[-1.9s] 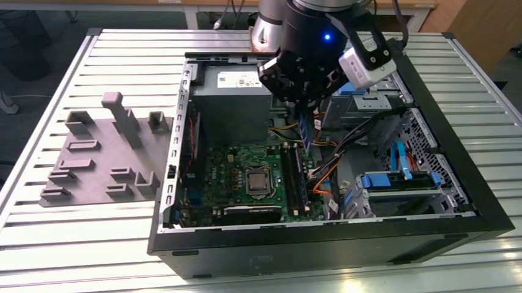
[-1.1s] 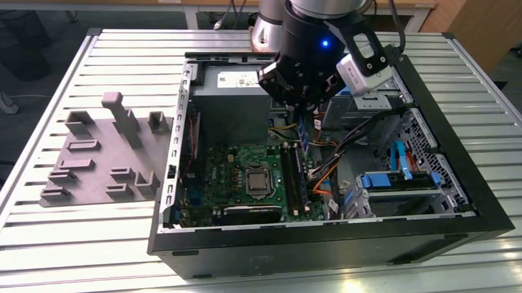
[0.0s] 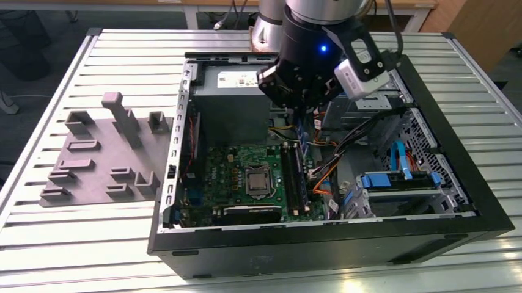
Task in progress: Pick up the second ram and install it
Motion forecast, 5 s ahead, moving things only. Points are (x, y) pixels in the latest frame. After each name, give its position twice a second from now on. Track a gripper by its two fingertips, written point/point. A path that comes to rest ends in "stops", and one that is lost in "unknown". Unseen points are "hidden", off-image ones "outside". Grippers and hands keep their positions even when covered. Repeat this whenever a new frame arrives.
blue RAM stick: (303, 134) (302, 136) (301, 138) (301, 139) (300, 141) (300, 142) (299, 143) (299, 145) stops
gripper: (297, 126)/(294, 126) (296, 127)/(294, 127) (296, 128)/(293, 128) (296, 129)/(293, 130) (296, 131)/(293, 131) (295, 132)/(293, 132) (295, 133)/(293, 133) (295, 134)/(292, 134) stops

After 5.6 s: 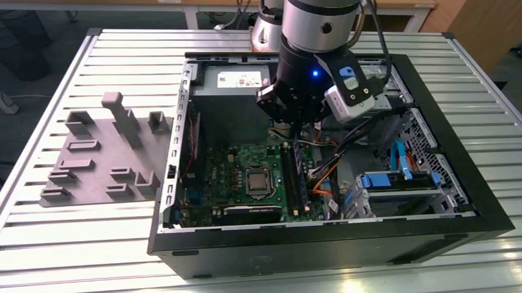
blue RAM stick: (298, 150) (297, 151) (297, 152) (297, 153) (296, 153) (296, 154) (296, 154) (296, 155) (295, 156) stops
gripper: (294, 138)/(291, 139) (293, 139)/(291, 140) (293, 141)/(291, 141) (293, 142)/(291, 142) (293, 142)/(290, 142) (293, 142)/(290, 142) (293, 142)/(290, 142) (293, 142)/(291, 142) (292, 145)/(290, 145) (292, 148)/(289, 148) (291, 150)/(289, 151)

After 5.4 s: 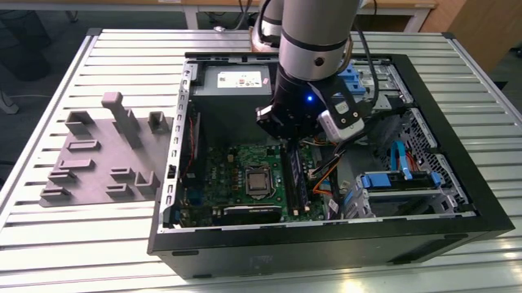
blue RAM stick: (294, 161) (294, 163) (294, 165) (293, 168) (293, 170) stops
gripper: (291, 151)/(288, 151) (290, 153)/(288, 153) (290, 156)/(288, 156) (290, 161)/(288, 161) (290, 164)/(288, 164) (290, 165)/(288, 165) stops

